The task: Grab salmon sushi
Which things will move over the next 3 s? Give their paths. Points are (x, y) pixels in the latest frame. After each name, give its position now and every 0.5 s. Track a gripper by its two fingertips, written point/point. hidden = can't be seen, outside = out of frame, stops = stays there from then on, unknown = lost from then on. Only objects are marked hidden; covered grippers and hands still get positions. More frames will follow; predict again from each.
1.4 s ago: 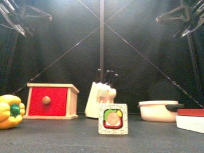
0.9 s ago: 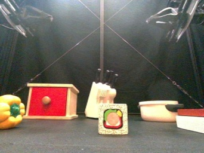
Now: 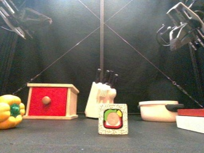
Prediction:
left gripper: (52, 22)/(26, 39) (51, 23)/(25, 40) (51, 25)/(25, 41) (51, 26)/(25, 42) (50, 27)/(25, 42) stops
right gripper: (171, 50)/(174, 50) (180, 60)/(184, 59) (194, 74)/(198, 74) (192, 84)/(199, 85) (189, 93)/(200, 96) (183, 104)/(203, 107) (190, 124)/(203, 125)

